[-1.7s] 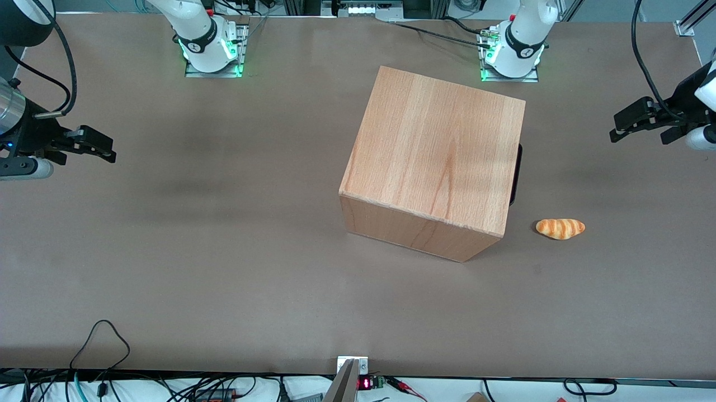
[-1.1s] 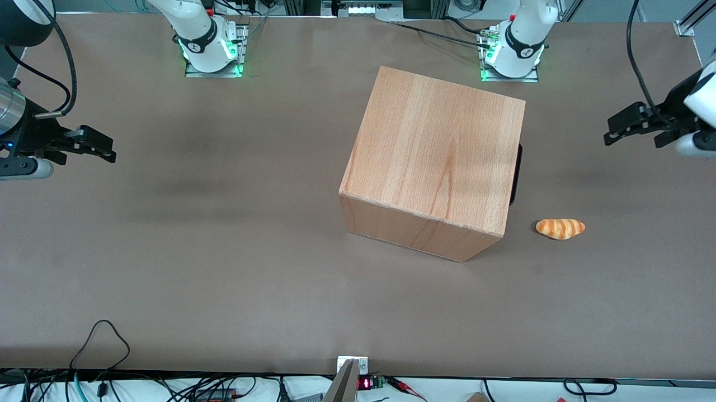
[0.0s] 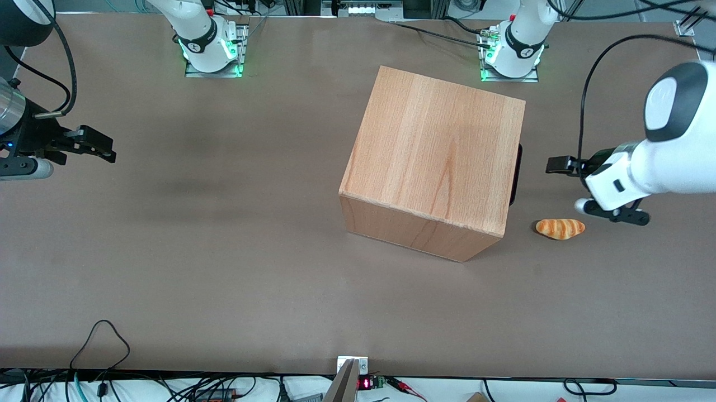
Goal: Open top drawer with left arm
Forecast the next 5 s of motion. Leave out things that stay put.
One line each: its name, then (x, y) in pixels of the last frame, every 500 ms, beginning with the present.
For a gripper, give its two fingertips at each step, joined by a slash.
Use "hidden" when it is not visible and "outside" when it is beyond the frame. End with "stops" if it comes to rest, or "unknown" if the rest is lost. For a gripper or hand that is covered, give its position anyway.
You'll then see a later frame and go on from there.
wooden top drawer: (446, 166) (446, 166) (446, 166) (446, 166) (446, 166) (451, 167) (472, 172) (496, 177) (514, 181) (532, 185) (543, 188)
gripper: (548, 169)/(585, 177) (528, 170)/(562, 180) (517, 170)/(550, 181) (512, 171)/(543, 182) (511, 171)/(541, 182) (513, 178)/(544, 188) (534, 188)/(566, 194) (560, 196)/(592, 199) (576, 200)/(606, 204) (590, 203)/(617, 204) (602, 203)/(628, 203)

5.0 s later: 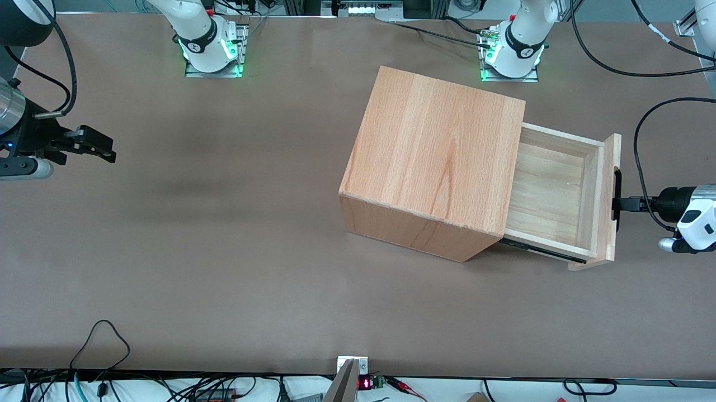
wooden top drawer: (544, 188) (549, 189) (557, 191) stops
gripper: (602, 203)/(628, 203) (607, 204)/(633, 204) (615, 205)/(640, 204) (621, 206)/(646, 208) (624, 201)/(650, 206) (639, 199)/(665, 204) (655, 191)/(685, 198) (640, 176)/(676, 180) (600, 156)/(641, 159) (601, 142)/(645, 145) (592, 139)/(637, 141)

